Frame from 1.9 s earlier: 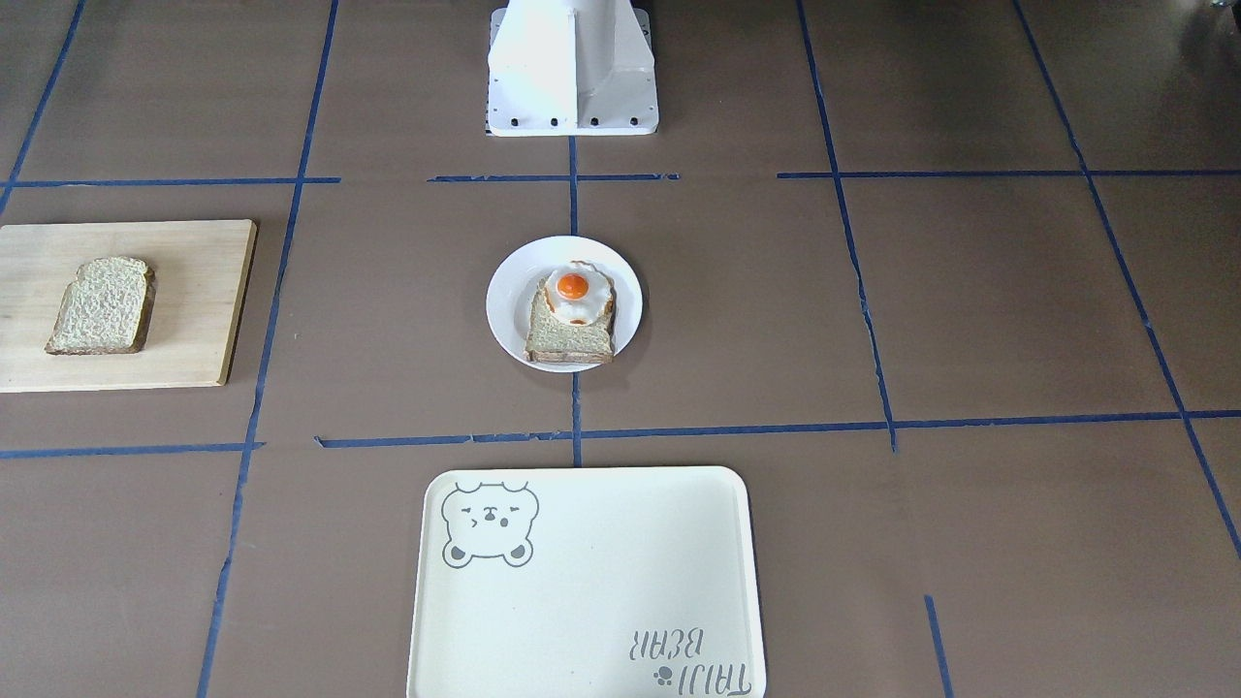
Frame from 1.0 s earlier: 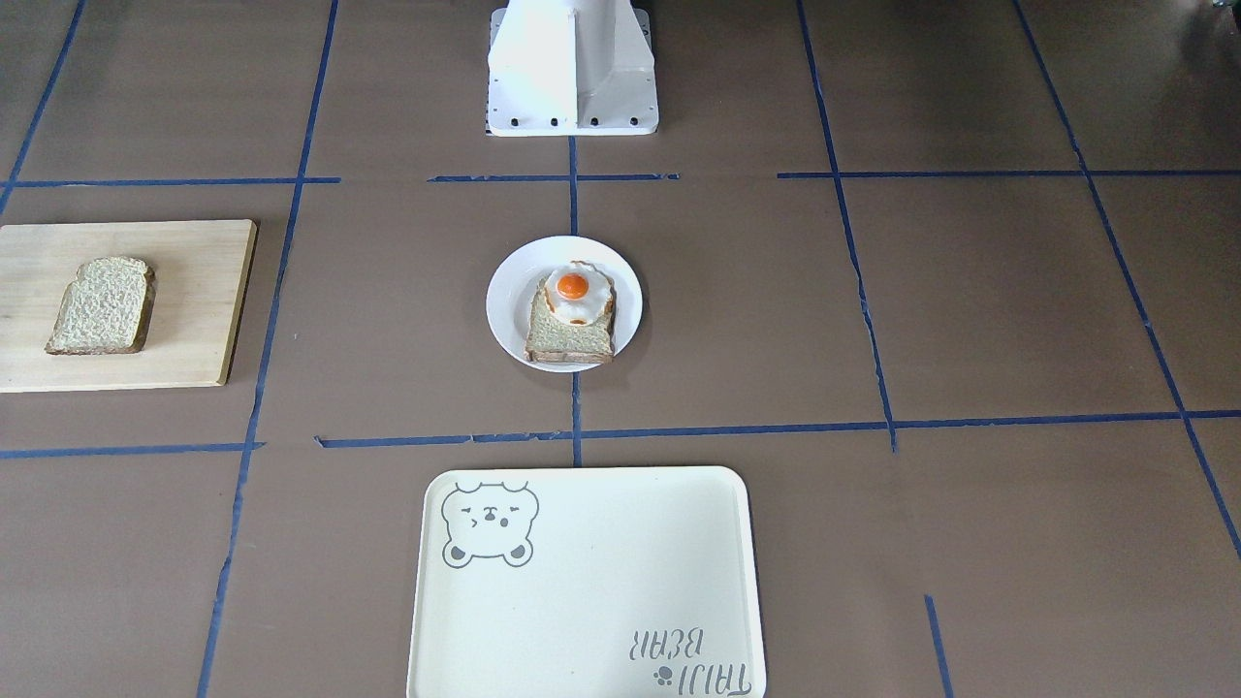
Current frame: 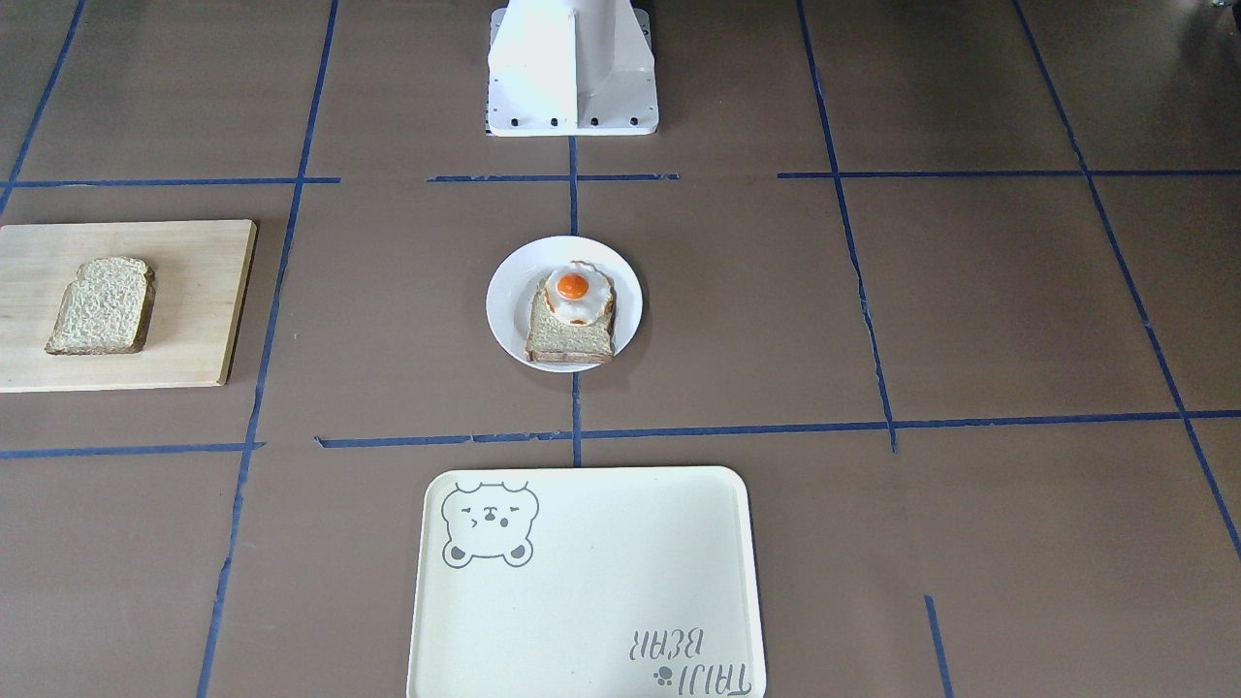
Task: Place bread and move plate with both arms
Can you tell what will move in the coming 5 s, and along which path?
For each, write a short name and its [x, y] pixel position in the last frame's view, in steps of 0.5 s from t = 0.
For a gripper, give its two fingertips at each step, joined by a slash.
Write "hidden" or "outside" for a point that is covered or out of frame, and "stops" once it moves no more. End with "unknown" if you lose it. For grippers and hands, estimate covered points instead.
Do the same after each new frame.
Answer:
plain bread slice: [103, 304] [103, 304] [103, 304] [103, 304] [103, 304] [103, 304] [103, 304] [100, 304] [97, 304] [102, 305] [152, 305]
robot's right gripper: outside outside [32, 298]/outside [74, 297]/[9, 301] [93, 310]/[29, 314] [92, 310]/[34, 314] [90, 307]/[39, 310] [85, 307]/[47, 309] [79, 307]/[61, 308] [73, 306]/[68, 306] [76, 286]/[72, 287]

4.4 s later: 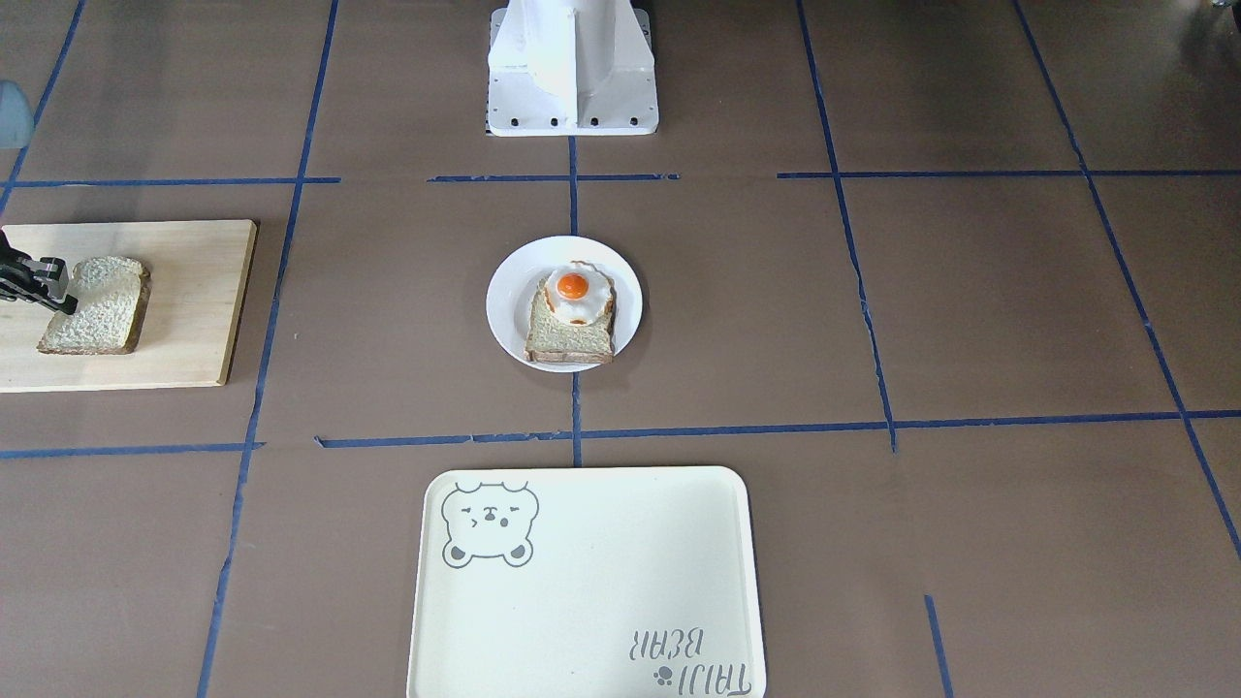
plain bread slice: [95, 304] [145, 305] [195, 306] [290, 298] [507, 269] [529, 277] [552, 285] [572, 293] stops
robot's left gripper: outside outside outside outside outside outside outside outside outside outside [1230, 238]/[1167, 230]
robot's right gripper: [72, 307]/[68, 307] [74, 290]/[70, 290] [102, 271]/[101, 271] [250, 281]/[248, 282] [485, 246]/[484, 247] [552, 269]/[550, 270] [543, 279]/[542, 280] [539, 281]/[536, 283] [551, 277]/[522, 289] [480, 290]/[424, 305] [304, 346]/[236, 357]

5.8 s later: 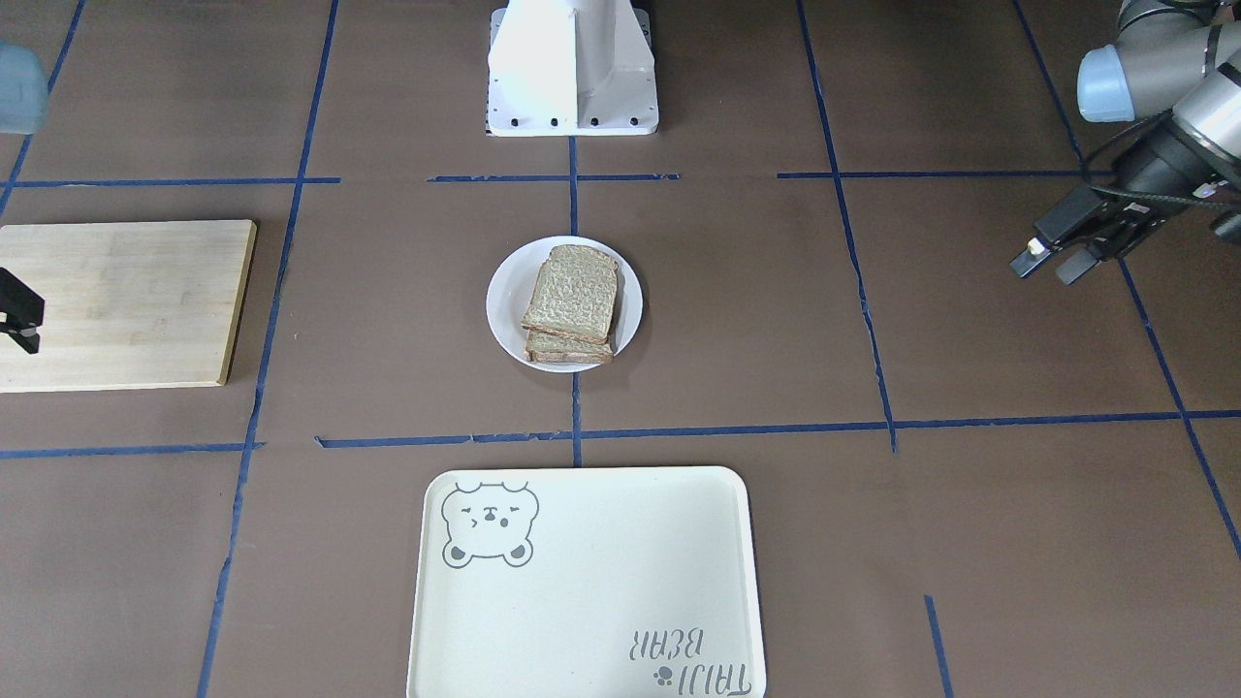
plain bread slice: [572, 293] [572, 293] [572, 293] [572, 293] [572, 293] [572, 293] [572, 293] [570, 293] [564, 295] [555, 303] [544, 311]
round white plate: [564, 302] [564, 302] [564, 302] [564, 302] [564, 302] [564, 302] [564, 302] [563, 303] [559, 306] [550, 312] [540, 319]
bread slice with fried egg: [572, 314] [572, 314] [572, 314] [572, 314] [572, 314] [572, 314] [572, 314] [570, 315] [566, 318] [557, 326] [548, 335]
robot's left gripper: [1060, 277]/[1018, 270] [922, 291]/[894, 284] [825, 288]/[812, 279] [751, 286]/[734, 279] [698, 295]/[678, 292] [668, 295]/[652, 293] [648, 288]/[635, 286] [633, 288]/[621, 286] [617, 289]/[609, 288] [607, 289]/[600, 288] [596, 291]/[593, 291]
robot's right gripper: [37, 347]/outside outside outside stops

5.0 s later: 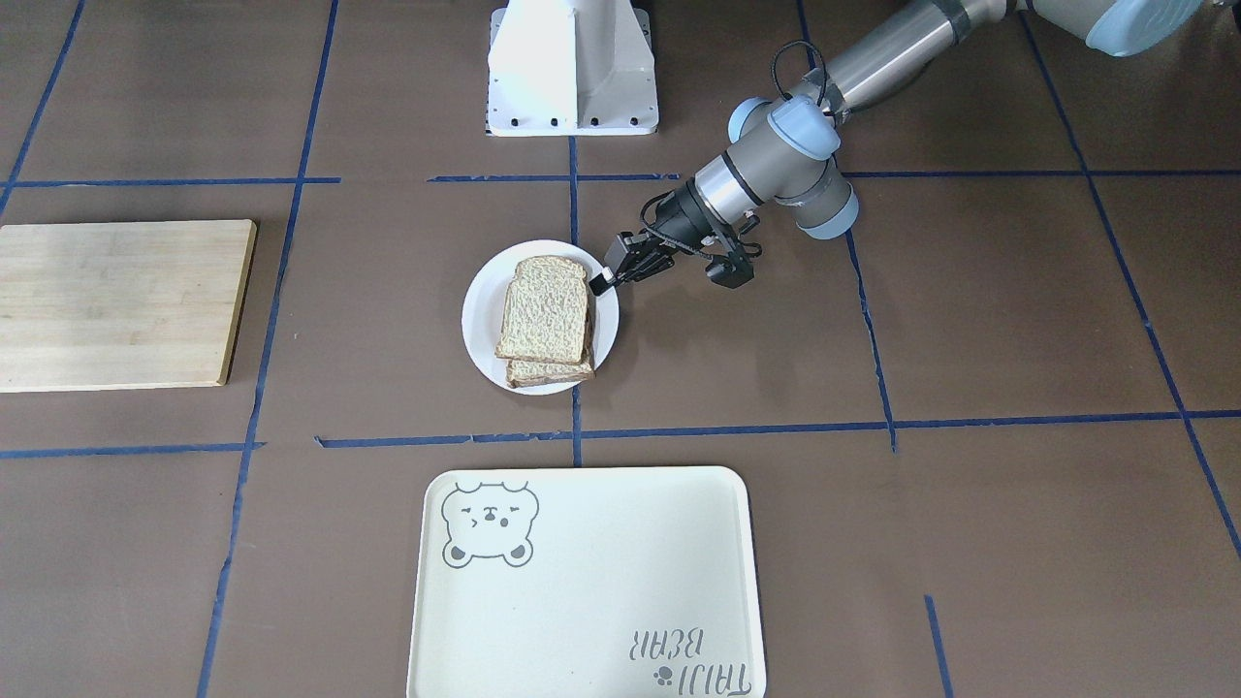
plain bread slice: [545, 310] [522, 340] [547, 438] [578, 544] [589, 572] stops
round white plate: [541, 318] [518, 348] [546, 441] [579, 542] [590, 572] stops
bread slice with fried egg: [549, 334] [529, 367] [559, 463] [594, 566] [605, 595] stops
robot's left gripper: [597, 291]/[594, 290] [576, 309]/[574, 308] [597, 431]/[596, 431] [633, 517]/[632, 518] [632, 502]/[625, 508] [699, 461]/[669, 486] [867, 403]/[815, 424] [1071, 357]/[990, 372] outside/[1195, 324] outside outside

